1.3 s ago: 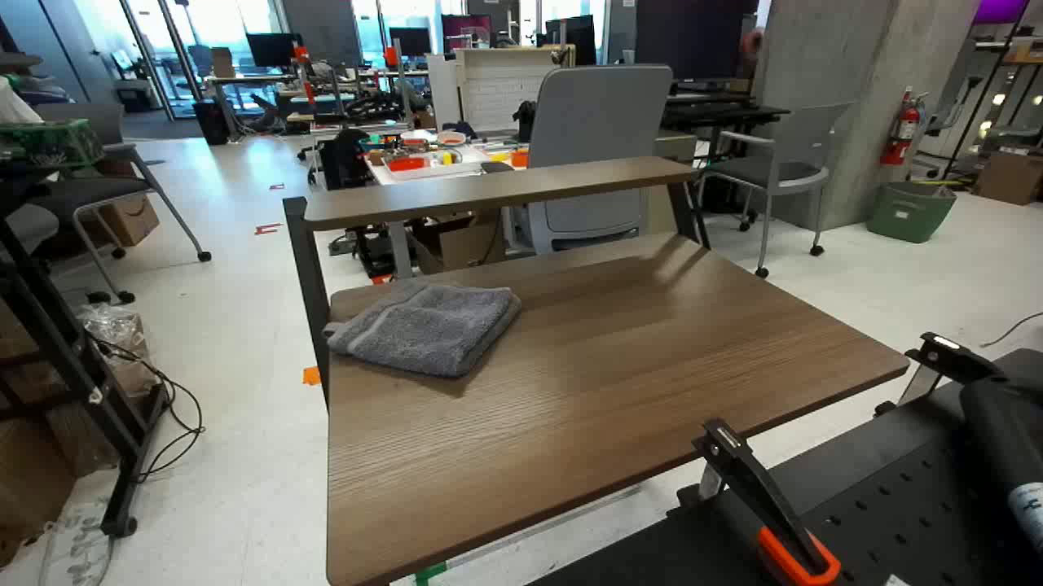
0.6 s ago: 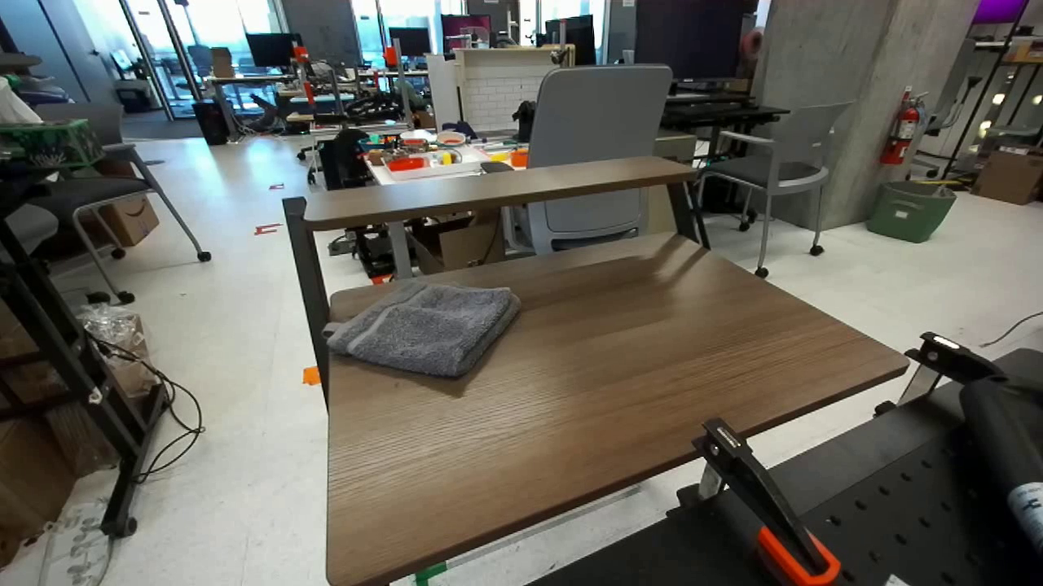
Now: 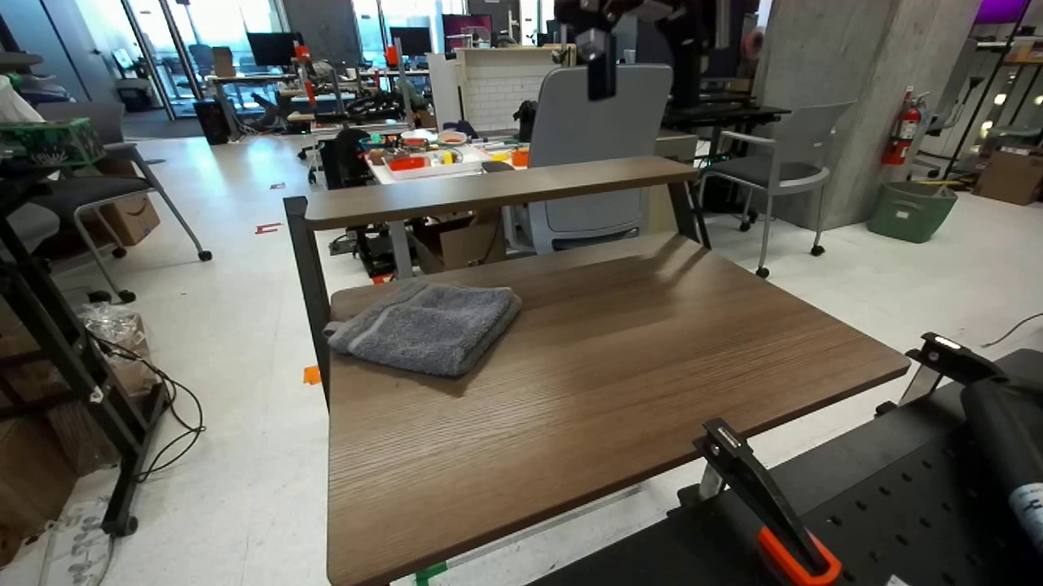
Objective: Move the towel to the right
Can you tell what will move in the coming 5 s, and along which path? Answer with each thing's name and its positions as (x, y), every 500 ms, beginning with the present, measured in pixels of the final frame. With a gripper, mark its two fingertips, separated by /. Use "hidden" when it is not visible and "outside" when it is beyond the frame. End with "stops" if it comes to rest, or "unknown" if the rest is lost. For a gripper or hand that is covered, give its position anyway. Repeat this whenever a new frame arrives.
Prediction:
folded gray towel: (425, 327) (425, 327) (425, 327) (425, 327) (425, 327) (428, 327) (443, 325) (486, 320) (530, 313) (576, 309) (634, 312)
gripper: (689, 106)/(614, 97) (592, 200)/(523, 217) (534, 260)/(478, 293) (484, 273)/(431, 304) (465, 289)/(417, 323) (467, 311)/(422, 345) (480, 308)/(433, 338) (537, 306)/(485, 324) (577, 309)/(522, 317) (618, 308)/(560, 304) (680, 319)/(619, 304)

